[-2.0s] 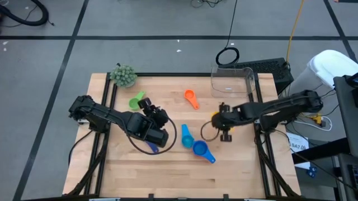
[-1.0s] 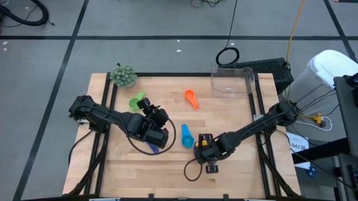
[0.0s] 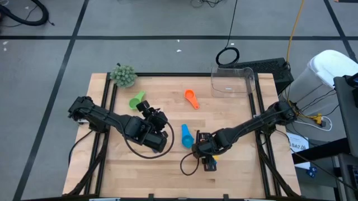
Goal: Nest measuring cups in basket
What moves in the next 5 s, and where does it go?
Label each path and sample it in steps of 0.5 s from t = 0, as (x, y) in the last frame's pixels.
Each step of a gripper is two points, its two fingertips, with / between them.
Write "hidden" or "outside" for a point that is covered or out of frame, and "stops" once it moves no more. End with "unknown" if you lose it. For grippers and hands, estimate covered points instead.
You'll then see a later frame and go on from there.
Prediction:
yellow measuring cup: (205, 151) (205, 151) (205, 151) (205, 151) (204, 152) (204, 152) (205, 153) (207, 150) (209, 149) (207, 145) (203, 137)
robot's left gripper: (160, 108)/(164, 115) (169, 118)/(173, 125) (186, 148)/(187, 155) (196, 165)/(197, 172) (197, 167)/(197, 169) (199, 167)/(200, 168) (202, 163)/(202, 164) (205, 159)/(205, 160) (205, 157)/(205, 158) (204, 150)/(205, 151) (200, 143)/(200, 144)
robot's right gripper: (202, 160)/(201, 152) (216, 142)/(216, 134) (222, 151)/(222, 145) (217, 152)/(217, 148) (215, 159)/(214, 156) (217, 155)/(217, 153) (215, 156)/(215, 156) (213, 159)/(213, 159) (217, 154)/(217, 154) (212, 146)/(212, 146) (208, 133)/(208, 133)

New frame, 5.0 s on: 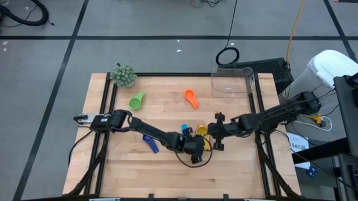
robot's left gripper: (200, 143)/(200, 144) (189, 138)/(190, 139) (158, 131)/(158, 131) (153, 118)/(153, 118) (149, 105)/(149, 105) (142, 95)/(142, 95) (143, 92)/(143, 93) (134, 85)/(135, 86) (133, 96)/(134, 97) (131, 101)/(134, 104) (133, 103)/(137, 111)
robot's right gripper: (208, 133)/(208, 133) (221, 129)/(221, 129) (227, 132)/(227, 132) (235, 132)/(235, 132) (229, 122)/(229, 122) (221, 103)/(221, 103) (223, 87)/(223, 87) (225, 79)/(225, 79) (222, 82)/(222, 82) (221, 84)/(221, 84) (222, 87)/(222, 87)

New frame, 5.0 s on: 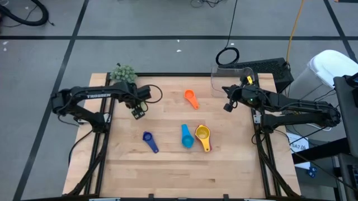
green measuring cup: (136, 101) hidden hidden hidden hidden (188, 118) (204, 131) (209, 135) stops
robot's left gripper: (133, 103)/(137, 111) (134, 107)/(137, 113) (134, 107)/(137, 113) (137, 108)/(137, 108) (159, 111)/(159, 111) (177, 123)/(177, 124) (196, 128)/(195, 128) (198, 133)/(198, 133) stops
robot's right gripper: (222, 87)/(222, 87) (223, 88)/(223, 88) (223, 88)/(223, 88) (223, 88)/(223, 88) (225, 86)/(225, 86) (222, 86)/(222, 86) (235, 86)/(235, 86) (236, 88)/(236, 88) (235, 90)/(235, 90) stops

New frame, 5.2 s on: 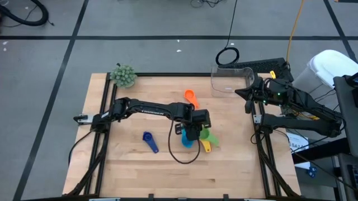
robot's left gripper: (199, 131)/(196, 131) (200, 127)/(197, 128) (195, 119)/(192, 121) (183, 118)/(182, 121) (182, 118)/(180, 121) (178, 123)/(177, 125) (177, 133)/(175, 135) (185, 144)/(183, 146) (184, 143)/(182, 145) stops
robot's right gripper: (234, 91)/(234, 91) (235, 105)/(235, 105) (220, 126)/(220, 126) (216, 134)/(216, 134) (212, 146)/(212, 146) (218, 132)/(218, 132) (219, 130)/(219, 130) (220, 129)/(220, 129) stops

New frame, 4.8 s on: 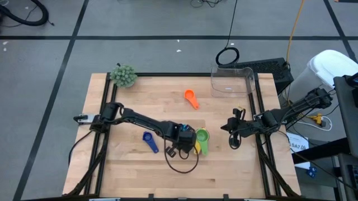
turquoise measuring cup: (186, 137) hidden hidden hidden (196, 133) (194, 140) (197, 139) stops
robot's left gripper: (186, 143)/(184, 145) (181, 140)/(180, 141) (192, 127)/(192, 128) (200, 124)/(200, 124) (207, 132)/(207, 132) (202, 136)/(202, 136) (204, 134)/(204, 134) (207, 135)/(208, 135) (205, 136)/(209, 137) (207, 134)/(214, 137) (193, 127)/(195, 128)
robot's right gripper: (221, 128)/(221, 128) (221, 128)/(221, 128) (222, 123)/(222, 123) (223, 118)/(223, 118) (225, 125)/(225, 125) (226, 128)/(226, 128) (226, 129)/(226, 129) (227, 129)/(227, 129) (227, 129)/(227, 129) (227, 129)/(227, 129) (226, 141)/(226, 141)

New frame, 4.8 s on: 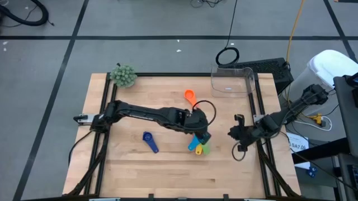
robot's left gripper: (200, 126)/(204, 130) (184, 128)/(184, 129) (175, 125)/(175, 125) (170, 131)/(170, 132) (178, 135)/(178, 135) (186, 140)/(186, 140) (190, 140)/(190, 140) (190, 140)/(190, 140) (188, 140)/(188, 141) (186, 131)/(186, 131) (177, 109)/(177, 109)
robot's right gripper: (228, 134)/(228, 134) (222, 146)/(222, 146) (216, 140)/(216, 140) (217, 147)/(217, 147) (210, 150)/(210, 150) (208, 149)/(208, 149) (204, 147)/(204, 147) (198, 146)/(198, 146) (200, 142)/(200, 142) (204, 132)/(204, 132) (205, 119)/(205, 119)

